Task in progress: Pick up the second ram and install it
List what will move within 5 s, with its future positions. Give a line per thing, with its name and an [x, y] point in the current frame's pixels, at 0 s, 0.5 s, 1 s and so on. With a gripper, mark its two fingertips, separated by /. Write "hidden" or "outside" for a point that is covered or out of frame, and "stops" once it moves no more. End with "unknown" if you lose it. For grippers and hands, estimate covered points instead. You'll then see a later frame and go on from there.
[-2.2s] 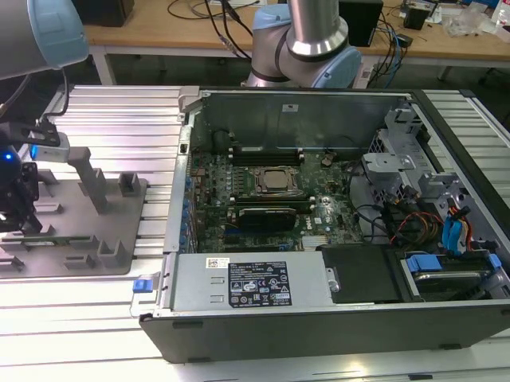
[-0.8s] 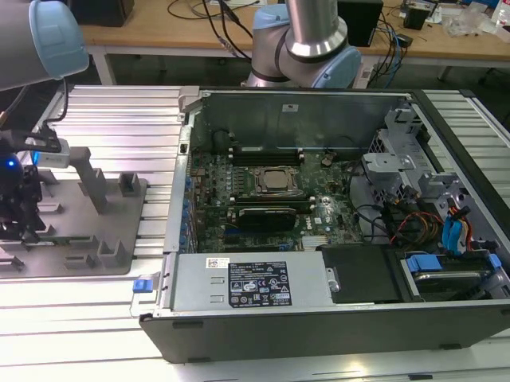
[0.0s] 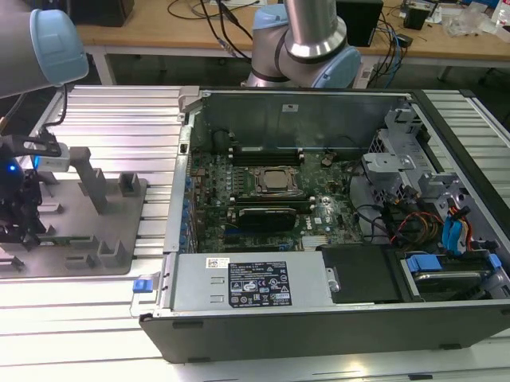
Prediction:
green RAM stick: [47, 240] [47, 240] [47, 240] [47, 240] [47, 240] [47, 240] [47, 240] [45, 238] [43, 236] [40, 232] [35, 225]
gripper: [34, 247]/[30, 257] [35, 248]/[31, 258] [34, 250]/[32, 255] [33, 250]/[31, 254] [35, 249]/[33, 254] [35, 249]/[33, 254] [35, 250]/[33, 254] [34, 252]/[34, 252] [34, 251]/[34, 251] [29, 245]/[29, 245] [22, 237]/[22, 237]

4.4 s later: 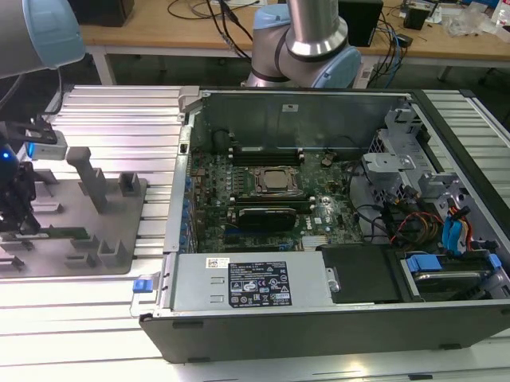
green RAM stick: [41, 234] [36, 226] [30, 219] [25, 211] [20, 205] [16, 199] [12, 194] [8, 188] [5, 181] [3, 174] [2, 164]
gripper: [30, 247]/[30, 247] [24, 239]/[24, 239] [16, 230]/[16, 230] [11, 224]/[11, 224] [5, 218]/[5, 218] [0, 212]/[0, 212] outside outside outside outside outside

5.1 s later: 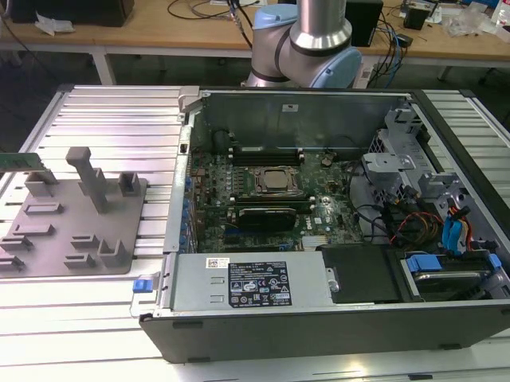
green RAM stick: [2, 162] [0, 151] [0, 139] [0, 126] [0, 114] [0, 112] [1, 112] [4, 112] [14, 112] [25, 113] [36, 113]
gripper: outside outside outside outside outside outside outside outside outside outside [8, 125]/[8, 125]

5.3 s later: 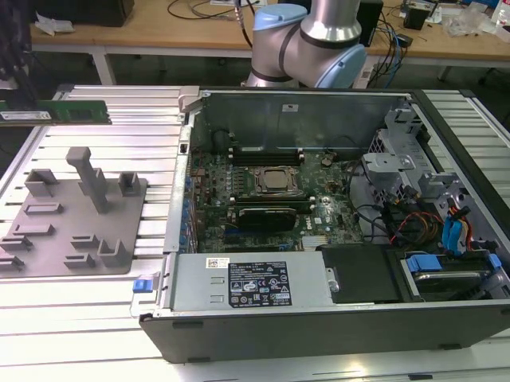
green RAM stick: [42, 113] [66, 115] [91, 117] [115, 120] [140, 122] [166, 124] [193, 126] [219, 128] [240, 129] [252, 129] [257, 131]
gripper: [20, 125]/[20, 125] [52, 125]/[52, 125] [73, 128]/[73, 128] [95, 130]/[95, 130] [124, 132]/[124, 132] [147, 132]/[147, 132] [178, 134]/[178, 134] [203, 138]/[203, 138] [225, 139]/[225, 139] [238, 137]/[238, 137] [244, 137]/[244, 137]

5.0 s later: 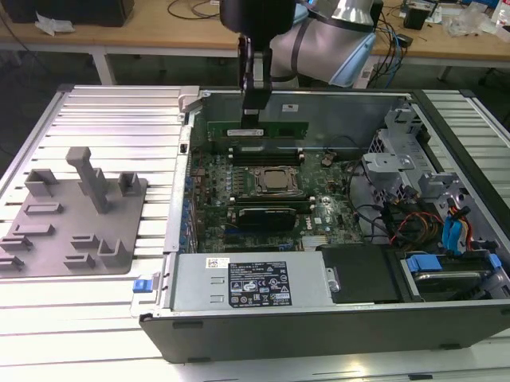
green RAM stick: [257, 131] [259, 135] [262, 138] [269, 149] [271, 156] [270, 162] [271, 164] [272, 167] [273, 168] [273, 171] [272, 174]
gripper: [244, 137]/[244, 137] [247, 141]/[247, 141] [250, 145]/[250, 145] [260, 154]/[260, 154] [260, 162]/[260, 162] [260, 169]/[260, 169] [262, 175]/[262, 175] [262, 175]/[262, 175] [262, 175]/[262, 175] [262, 176]/[262, 176] [261, 180]/[261, 180]

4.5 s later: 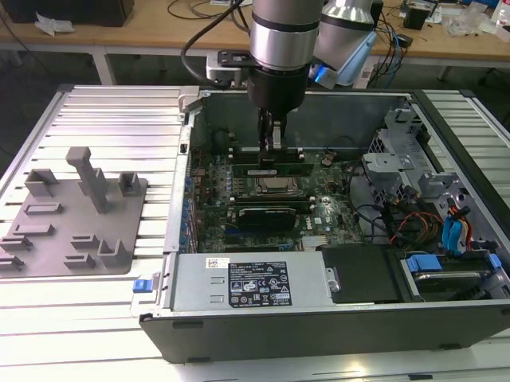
green RAM stick: [273, 171] [272, 174] [272, 176] [272, 178] [275, 181] [277, 184] [277, 185] [276, 187] [276, 189] stops
gripper: [262, 176]/[262, 176] [261, 180]/[261, 180] [261, 183]/[261, 183] [261, 185]/[261, 185] [264, 187]/[264, 187] [267, 190]/[267, 190] [266, 192]/[266, 192] [266, 193]/[266, 193] [265, 196]/[265, 196] stops

